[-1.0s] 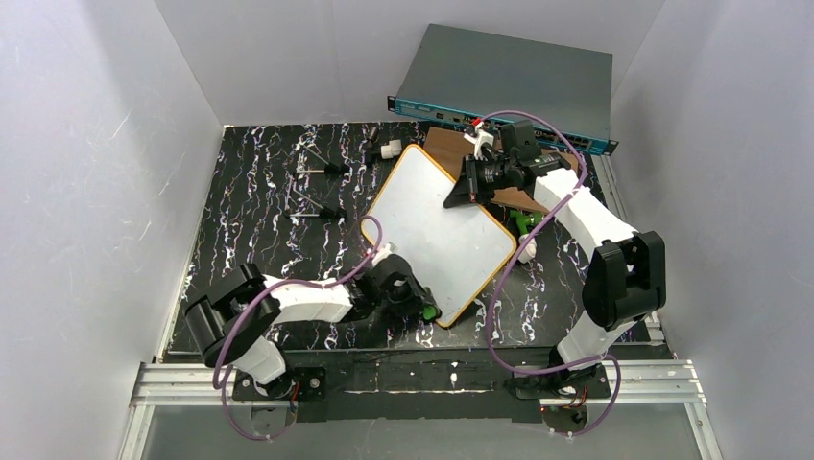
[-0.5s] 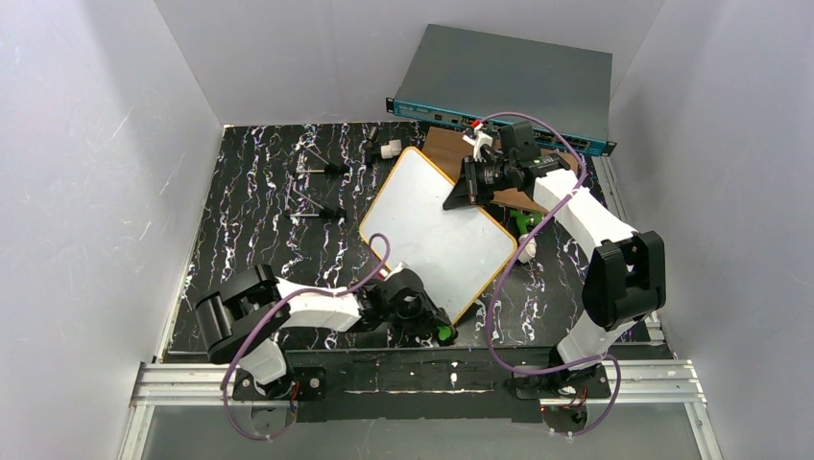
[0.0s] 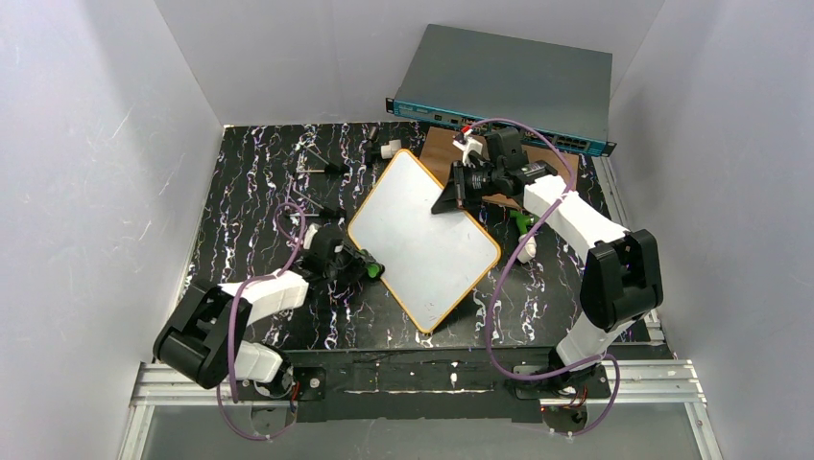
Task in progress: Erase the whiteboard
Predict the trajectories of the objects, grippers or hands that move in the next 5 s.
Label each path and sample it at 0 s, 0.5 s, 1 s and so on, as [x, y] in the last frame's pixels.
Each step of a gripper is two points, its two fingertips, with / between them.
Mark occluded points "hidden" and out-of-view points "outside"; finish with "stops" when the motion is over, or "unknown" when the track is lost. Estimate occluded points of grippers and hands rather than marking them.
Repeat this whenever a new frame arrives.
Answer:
green eraser: [374, 269] [408, 287] [441, 305] [459, 319] [444, 323] [435, 326] [449, 318] [439, 291] [398, 277] [386, 271] [394, 270]
robot's left gripper: [373, 265]/[375, 261] [419, 288]/[422, 286] [462, 307]/[466, 306] [452, 310]/[456, 307] [414, 313]/[418, 310] [422, 314]/[426, 312] [438, 317]/[443, 315] [461, 299]/[466, 297] [454, 275]/[459, 275] [382, 279]/[386, 282] [393, 270]/[396, 273]

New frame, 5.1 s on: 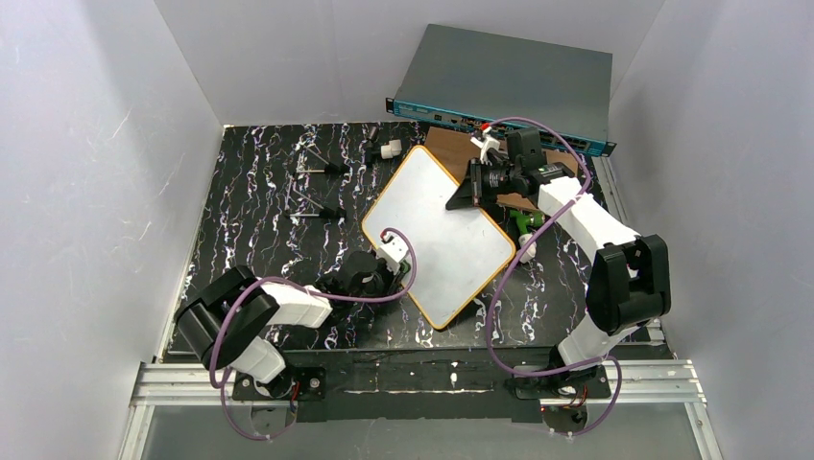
green eraser: [396, 269] [425, 276] [413, 271] [393, 262] [392, 254] [409, 261] [429, 275] [441, 295] [432, 308] [439, 320] [448, 309]
robot's left gripper: [403, 271]/[406, 275] [429, 279]/[432, 283] [412, 271]/[415, 275] [404, 264]/[407, 268] [399, 254]/[403, 257] [418, 263]/[421, 267] [437, 282]/[439, 287] [442, 299]/[444, 304] [438, 312]/[441, 317] [446, 317]/[449, 322] [456, 293]/[460, 298]

